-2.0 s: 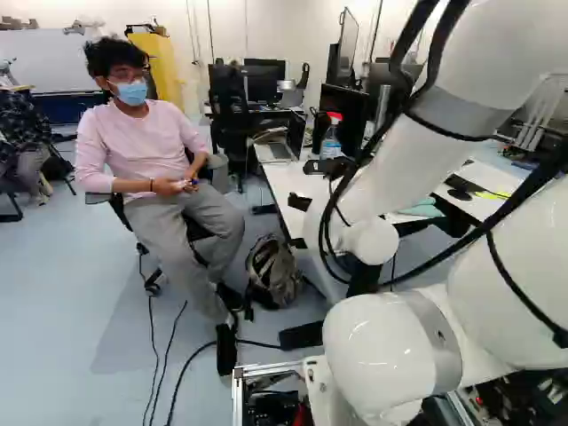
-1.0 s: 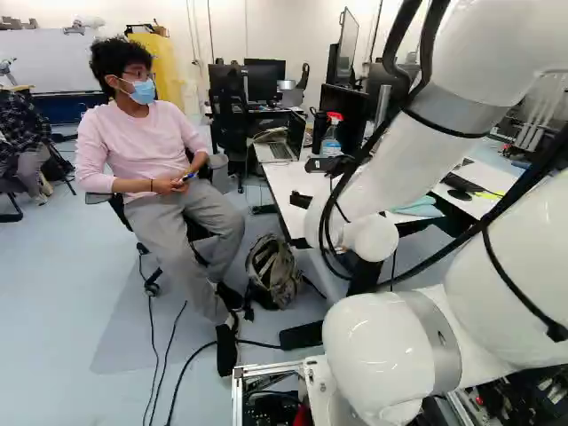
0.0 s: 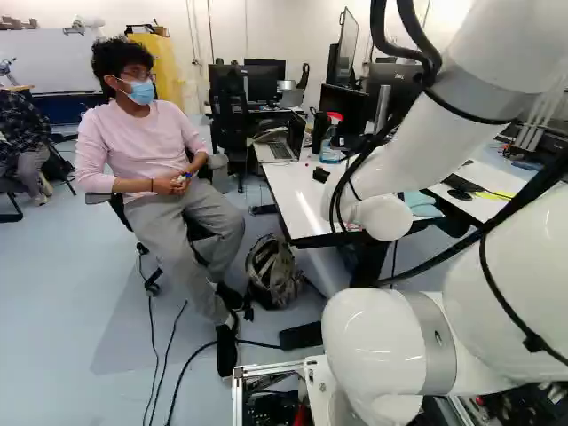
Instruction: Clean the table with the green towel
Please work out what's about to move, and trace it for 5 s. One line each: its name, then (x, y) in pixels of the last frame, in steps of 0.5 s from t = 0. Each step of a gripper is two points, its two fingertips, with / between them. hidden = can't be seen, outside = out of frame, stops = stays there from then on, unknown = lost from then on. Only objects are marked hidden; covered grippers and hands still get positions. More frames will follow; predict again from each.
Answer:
robot's right gripper: (319, 169)/(359, 171) (334, 163)/(375, 167) (348, 162)/(389, 167) (361, 163)/(403, 169) (372, 166)/(413, 174) (378, 170)/(418, 178) (382, 176)/(420, 185) (384, 183)/(421, 192) (380, 188)/(417, 197) stops

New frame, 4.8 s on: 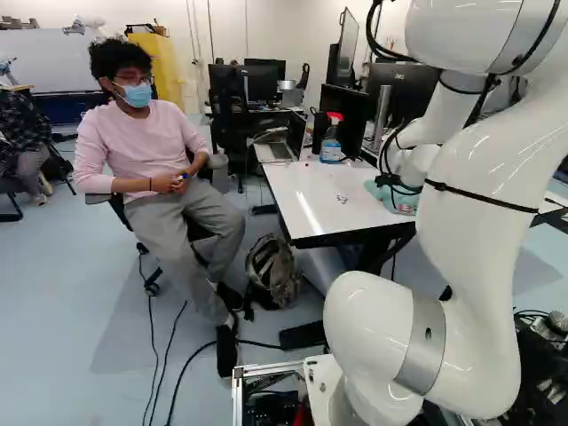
green towel: (404, 197) (402, 195) (401, 193) (393, 189) (385, 186) (379, 184) (373, 182) (374, 186) (374, 190) (370, 195) (368, 197)
robot's right gripper: (381, 186)/(417, 195) (389, 190)/(405, 194) (396, 191)/(399, 192) (392, 183)/(396, 184) (380, 176)/(384, 177) (372, 170)/(375, 170) (368, 171)/(371, 171) (370, 174)/(373, 175) (371, 178)/(375, 179) (366, 185)/(369, 186) (364, 187)/(367, 188)

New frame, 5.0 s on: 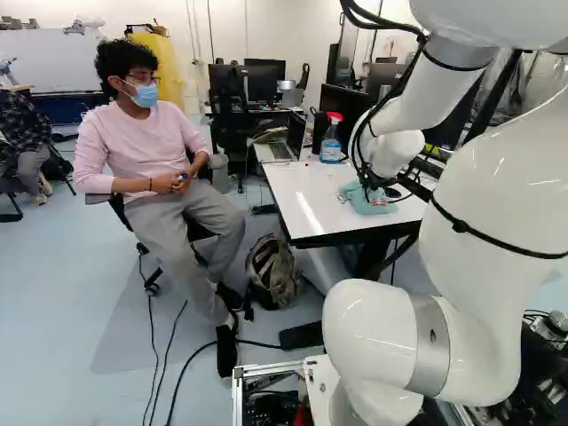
green towel: (368, 197) (367, 199) (367, 199) (367, 199) (367, 199) (364, 199) (354, 200) (345, 200) (354, 201) (363, 198) (356, 195)
robot's right gripper: (364, 187)/(367, 188) (362, 193)/(365, 193) (362, 193)/(365, 194) (362, 195)/(365, 195) (361, 195)/(365, 196) (359, 195)/(362, 196) (346, 194)/(349, 195) (336, 196)/(339, 196) (349, 198)/(352, 199) (360, 196)/(363, 197) (352, 191)/(355, 191)

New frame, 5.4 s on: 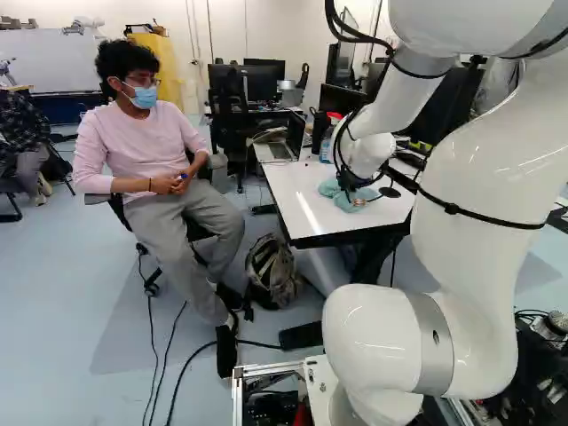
green towel: (348, 193) (340, 196) (348, 202) (359, 201) (362, 200) (364, 199) (365, 199) (370, 199) (380, 198) (392, 198) (396, 197)
robot's right gripper: (342, 190)/(345, 190) (333, 193)/(336, 193) (343, 198)/(346, 199) (356, 199)/(359, 199) (361, 195)/(365, 196) (362, 193)/(365, 194) (360, 192)/(363, 193) (366, 189)/(370, 190) (378, 188)/(381, 189) (391, 188)/(394, 189) (395, 188)/(398, 188)

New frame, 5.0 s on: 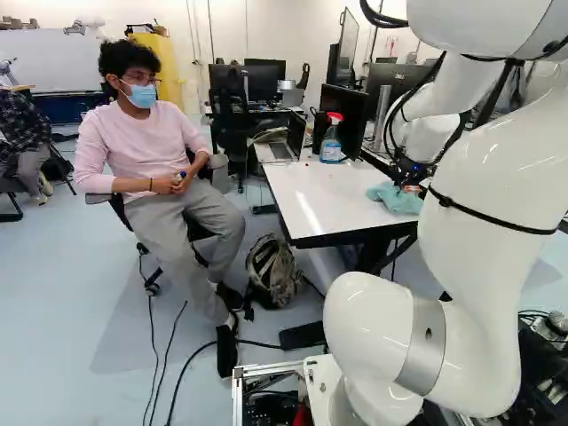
green towel: (396, 197) (388, 191) (377, 185) (364, 177) (355, 172) (350, 169) (347, 169) (346, 172) stops
robot's right gripper: (395, 188)/(398, 188) (386, 183)/(390, 184) (374, 175)/(377, 176) (361, 167)/(364, 168) (350, 159)/(353, 159) (346, 157)/(349, 157) (344, 157)/(347, 157) (343, 161)/(345, 162) (342, 165)/(345, 166) (342, 167)/(345, 167) (342, 171)/(344, 171)

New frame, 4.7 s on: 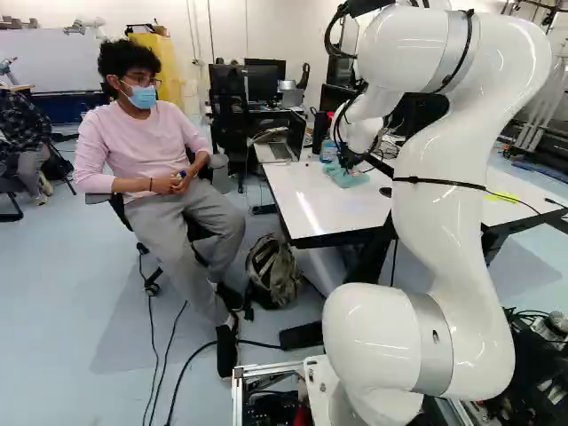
green towel: (346, 175) (346, 175) (346, 176) (346, 176) (342, 174) (332, 172) (329, 175) (336, 178) (345, 177) (341, 175) (334, 173)
robot's right gripper: (342, 168)/(345, 168) (342, 172)/(344, 172) (342, 174)/(344, 174) (342, 175)/(344, 175) (338, 172)/(340, 172) (327, 170)/(330, 170) (323, 174)/(326, 174) (332, 176)/(335, 176) (342, 175)/(345, 176) (340, 171)/(343, 171) (330, 169)/(332, 169)

